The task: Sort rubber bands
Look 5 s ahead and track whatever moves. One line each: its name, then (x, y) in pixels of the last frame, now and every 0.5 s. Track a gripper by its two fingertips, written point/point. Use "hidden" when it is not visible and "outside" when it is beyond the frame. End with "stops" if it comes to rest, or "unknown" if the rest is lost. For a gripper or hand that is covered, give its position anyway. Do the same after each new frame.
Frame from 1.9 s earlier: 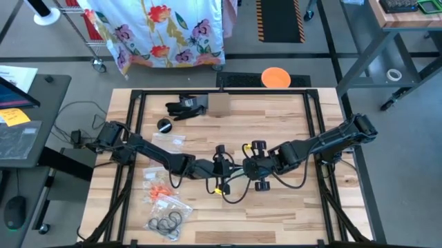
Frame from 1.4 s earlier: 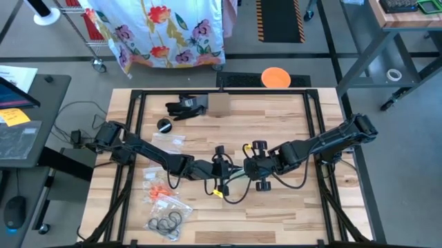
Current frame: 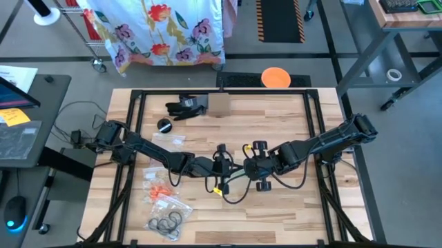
robot's left gripper: (243, 167)/(243, 167) (242, 168)/(242, 168) (239, 169)/(239, 169) (232, 167)/(232, 167) (231, 167)/(231, 167) (228, 167)/(228, 167) (230, 167)/(230, 167) stops
robot's right gripper: (251, 168)/(251, 167) (252, 168)/(252, 167) (256, 168)/(256, 167) (261, 168)/(261, 167) (258, 170)/(258, 167) (283, 165)/(283, 156) (270, 170)/(271, 163) (256, 172)/(255, 164) (259, 178)/(258, 171) (256, 178)/(254, 171) (255, 170)/(255, 169)

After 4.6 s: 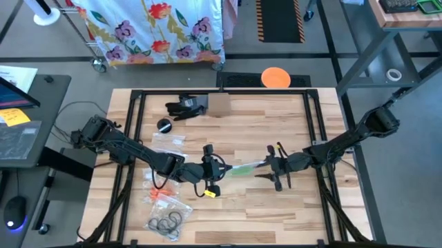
clear bag of green rubber bands: (244, 169) (244, 170) (243, 170) (243, 171) (243, 172) (243, 172) (244, 172) (244, 171) (225, 185) (206, 199) (186, 214)
robot's left gripper: (232, 167)/(232, 167) (232, 167)/(232, 167) (231, 167)/(231, 167) (232, 167)/(232, 167) (231, 163)/(231, 165) (238, 164)/(240, 178) (248, 165)/(248, 178) (244, 161)/(245, 173) (246, 168)/(246, 168) (233, 160)/(233, 160) (186, 203)/(186, 203)
robot's right gripper: (254, 176)/(253, 168) (257, 169)/(257, 167) (258, 176)/(258, 166) (252, 172)/(252, 163) (251, 170)/(251, 170) (251, 167)/(251, 167) (251, 167)/(251, 167) (251, 167)/(251, 167) (251, 169)/(251, 168) (261, 179)/(260, 169) (264, 176)/(264, 167)

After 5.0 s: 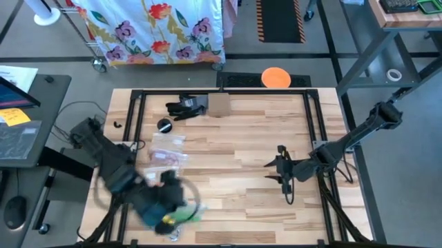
clear bag of green rubber bands: (186, 214) (181, 232) (175, 241) (172, 216) (169, 202) (164, 207) (163, 208) (165, 202) stops
clear bag of black rubber bands: (168, 217) (168, 217) (167, 214) (164, 197) (161, 187) stops
clear bag of orange rubber bands: (161, 185) (161, 185) (161, 183) (160, 175) (160, 170) stops
robot's left gripper: (186, 203)/(186, 203) (175, 242)/(175, 242) (175, 243)/(175, 243) (168, 215)/(168, 215) (167, 196)/(167, 196) (159, 209)/(159, 209) (162, 192)/(162, 192) (164, 182)/(165, 187) (183, 175)/(185, 183) (220, 168)/(219, 175) (203, 132)/(203, 139)
robot's right gripper: (264, 176)/(264, 167) (261, 170)/(261, 161) (259, 162)/(260, 154) (259, 162)/(260, 153) (259, 162)/(260, 154) (259, 163)/(260, 155) (259, 163)/(260, 155) (259, 163)/(260, 155) (259, 163)/(259, 154) (279, 147)/(281, 138) (282, 129)/(284, 122)

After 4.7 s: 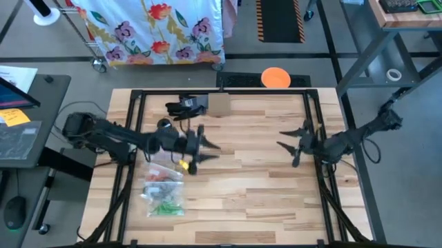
robot's left gripper: (221, 150)/(220, 157) (184, 134)/(183, 140) (172, 135)/(172, 141) (175, 138)/(175, 144) stops
robot's right gripper: (277, 142)/(279, 133) (277, 131)/(277, 124) (287, 129)/(286, 123) (277, 138)/(277, 132) (276, 140)/(276, 134) stops

